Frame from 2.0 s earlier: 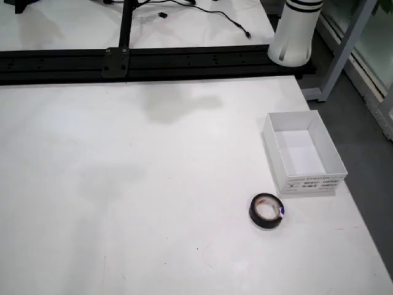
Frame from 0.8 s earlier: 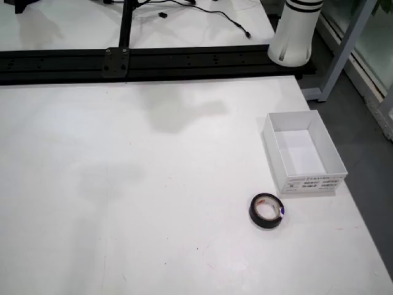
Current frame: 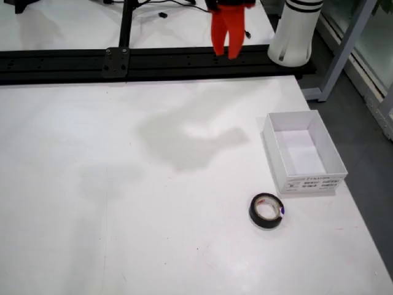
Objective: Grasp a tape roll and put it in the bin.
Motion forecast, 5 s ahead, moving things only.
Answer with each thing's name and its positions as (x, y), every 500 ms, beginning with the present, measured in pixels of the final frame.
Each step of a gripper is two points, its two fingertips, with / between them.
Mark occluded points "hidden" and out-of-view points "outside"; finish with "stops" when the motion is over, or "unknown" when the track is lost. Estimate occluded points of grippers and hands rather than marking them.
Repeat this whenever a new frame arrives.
black tape roll: (266, 211) (266, 211) (266, 211) (266, 211) (266, 211) (269, 214) (268, 224) (250, 224) (246, 191) (268, 131) (302, 69)
red two-finger gripper: (220, 55)/(232, 58) (236, 108)/(252, 116) (241, 142)/(257, 152) (246, 176)/(262, 189) (248, 195)/(264, 208) (253, 205)/(265, 214) (256, 212)/(262, 216) (238, 211)/(244, 216) (235, 180)/(239, 184) (254, 122)/(260, 126) (285, 65)/(292, 67)

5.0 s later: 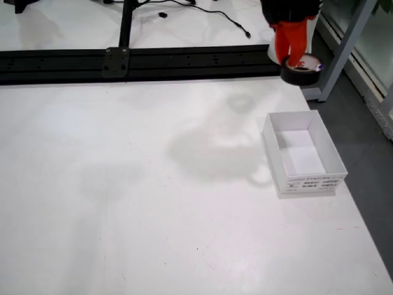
black tape roll: (302, 69) (308, 70) (309, 87) (306, 108) (309, 117) (309, 127) (309, 130) (296, 151) stops
red two-finger gripper: (285, 65)/(292, 67) (290, 65)/(298, 68) (292, 83)/(299, 85) (290, 103)/(297, 105) (293, 113)/(300, 116) (293, 122)/(300, 124) (292, 125)/(299, 128) (288, 125)/(298, 127) (294, 127)/(298, 127) (279, 119)/(281, 119) (257, 82)/(260, 81)

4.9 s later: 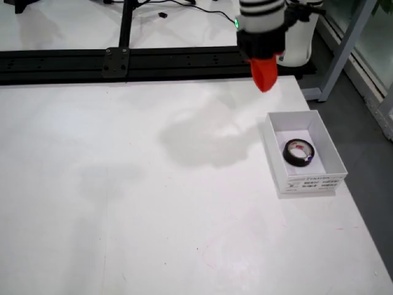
red two-finger gripper: (263, 92)/(265, 92) (234, 42)/(238, 41) outside outside outside outside outside outside outside outside outside

